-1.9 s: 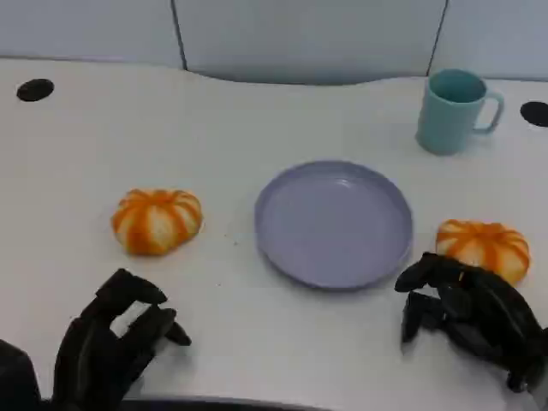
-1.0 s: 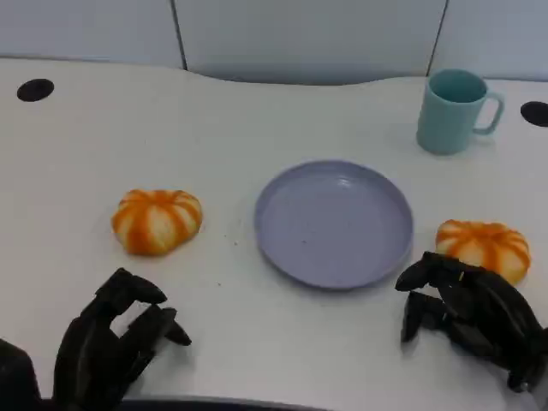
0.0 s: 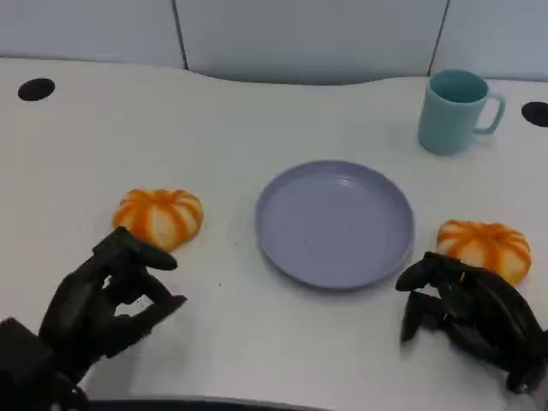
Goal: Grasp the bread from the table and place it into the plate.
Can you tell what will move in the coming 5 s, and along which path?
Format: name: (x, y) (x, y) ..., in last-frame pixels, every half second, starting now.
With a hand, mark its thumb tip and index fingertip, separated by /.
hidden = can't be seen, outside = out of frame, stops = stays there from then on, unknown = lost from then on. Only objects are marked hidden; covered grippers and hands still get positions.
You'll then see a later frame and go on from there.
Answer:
orange-striped round bread: (157, 222) (157, 222) (157, 222) (157, 222) (157, 222) (158, 222) (162, 223) (166, 224) (169, 222) (183, 203) (225, 172)
left robot hand: (184, 299)/(176, 265) (178, 279)/(183, 200) (160, 261)/(175, 160) (162, 255)/(173, 158) (165, 260)/(179, 176) (167, 262)/(173, 191) (171, 267)/(175, 197) (174, 268)/(177, 202) (175, 265)/(178, 205) (189, 245)/(188, 188) (225, 217)/(228, 160)

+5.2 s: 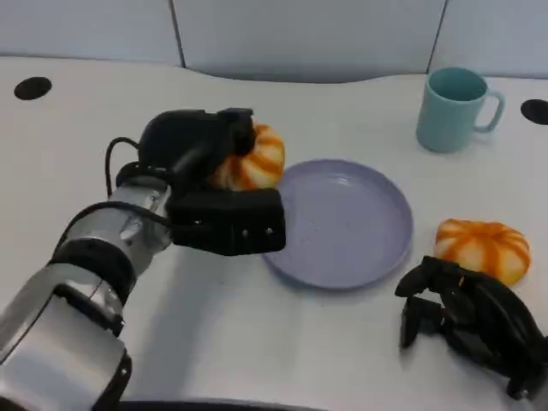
orange-striped round bread: (243, 159) (303, 164) (317, 179) (318, 192) (331, 210) (342, 238) stops
left robot hand: (241, 205)/(246, 149) (294, 208)/(303, 152) (306, 221)/(320, 166) (307, 232)/(321, 179) (312, 231)/(329, 175) (304, 236)/(320, 173) (286, 247)/(297, 177) (269, 258)/(273, 180) (239, 275)/(245, 195) (198, 294)/(207, 232) (167, 304)/(166, 273)
right robot hand: (404, 347)/(396, 293) (402, 344)/(396, 289) (399, 342)/(393, 287) (397, 341)/(391, 286) (394, 341)/(390, 285) (394, 341)/(389, 287) (395, 342)/(389, 288) stops

